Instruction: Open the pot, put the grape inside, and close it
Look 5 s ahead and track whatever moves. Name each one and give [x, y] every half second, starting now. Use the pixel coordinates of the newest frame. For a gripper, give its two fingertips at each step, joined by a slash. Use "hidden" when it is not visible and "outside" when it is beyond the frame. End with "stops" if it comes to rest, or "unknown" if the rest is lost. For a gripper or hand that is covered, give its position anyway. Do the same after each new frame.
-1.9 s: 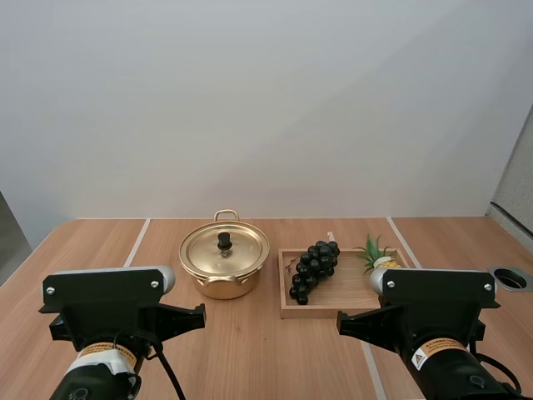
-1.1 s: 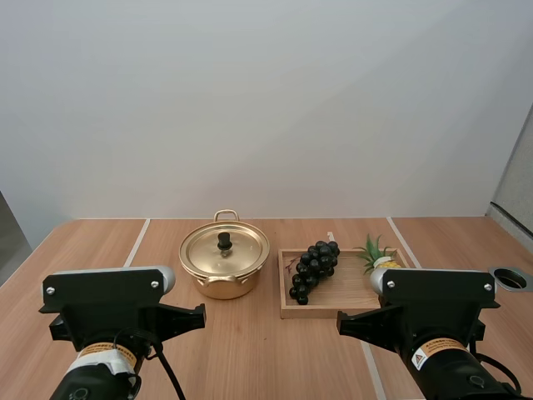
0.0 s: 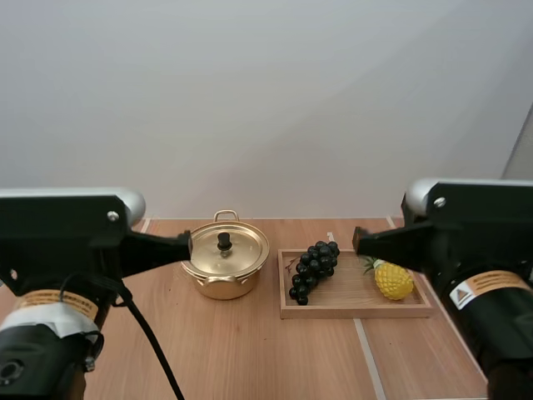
robot's left gripper: [122, 201]/[122, 201] [1, 38]/[1, 38] outside [82, 4]/[82, 4] [101, 64]/[161, 86] [131, 57]/[187, 80] [166, 126]/[210, 142] [187, 175]/[224, 189] [211, 211]/[241, 227] [212, 226]/[240, 243] [214, 228]/[241, 244]
robot's right gripper: [410, 203]/[410, 203] [487, 59]/[487, 59] outside outside [394, 8]/outside outside [384, 16]/[452, 9] [394, 4]/outside [374, 20]/[440, 12] [372, 25]/[437, 16] [370, 30]/[435, 22]

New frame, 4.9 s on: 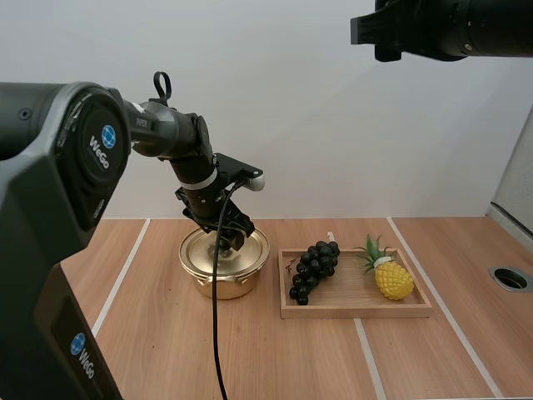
gold pot lid with black knob: [225, 248] [224, 247] [224, 245] [221, 214] [191, 77] hidden hidden hidden hidden hidden hidden
robot's left gripper: [213, 230]/[241, 246] [214, 234]/[242, 249] [222, 239]/[233, 244] [220, 214]/[231, 220] [183, 62]/[200, 73] outside outside outside stops
robot's right gripper: [371, 28]/[436, 19] [370, 32]/[435, 23] [370, 32]/[434, 23] [371, 25]/[437, 17] [366, 26]/[430, 20] [334, 89]/[385, 92] [313, 132]/[356, 145] [302, 187]/[340, 205] [296, 190]/[331, 214] [300, 179]/[331, 208] [295, 198]/[329, 221]

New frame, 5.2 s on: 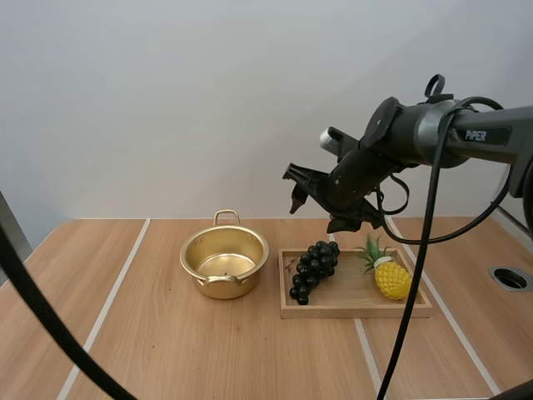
bunch of dark grapes: [314, 270] [314, 270] [314, 270] [314, 270] [314, 270] [314, 270] [314, 271] [318, 253] [313, 225] [292, 193] [272, 161]
robot's right gripper: [292, 209]/[327, 229] [291, 234]/[325, 255] [308, 238]/[341, 262] [310, 235]/[340, 259] [306, 246]/[337, 268] [305, 257]/[335, 278] [304, 264]/[334, 284] [311, 269]/[330, 282] [315, 207]/[332, 217] [317, 150]/[337, 156] [269, 138]/[289, 136]

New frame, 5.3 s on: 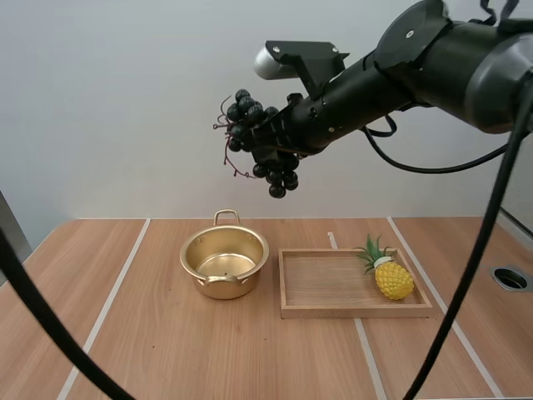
bunch of dark grapes: [260, 142] [245, 179] [235, 208] [227, 234] [226, 247] [225, 252] stops
robot's right gripper: [255, 152]/[272, 149] [242, 189]/[255, 185] [218, 219]/[229, 214] [227, 240]/[237, 235] [230, 259]/[239, 253] [230, 267]/[239, 262] [231, 269]/[240, 264] [221, 273]/[244, 261] [217, 273]/[242, 260] [208, 222]/[236, 207] [214, 163]/[250, 147]

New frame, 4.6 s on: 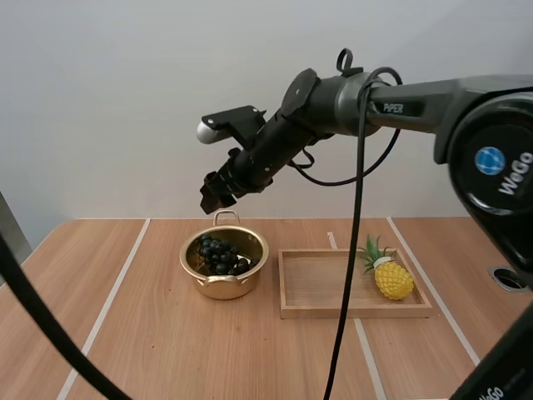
gold pot lid with black knob: hidden hidden hidden hidden hidden [181, 60] [193, 117] [203, 164] [208, 197] [214, 229] [223, 242]
robot's left gripper: outside outside outside outside outside [173, 44]/[192, 47] [192, 92]/[208, 95] [198, 162]/[212, 165] [207, 182]/[220, 186] [213, 213]/[224, 217] [221, 236]/[232, 239]
robot's right gripper: [206, 208]/[236, 194] [224, 154]/[260, 137] [307, 28]/[360, 9] outside outside outside stops

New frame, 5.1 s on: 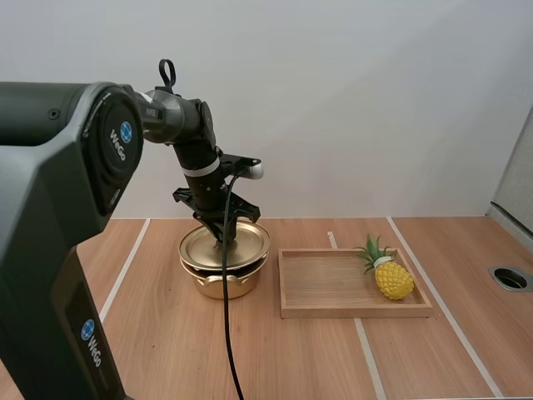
robot's left gripper: [222, 235]/[234, 238] [223, 236]/[235, 239] [221, 240]/[232, 244] [220, 241]/[231, 245] [205, 242]/[235, 253] [202, 234]/[234, 246] [186, 112]/[226, 127] outside outside outside outside
robot's right gripper: outside outside outside outside outside outside outside outside outside outside [504, 12]/[504, 12]

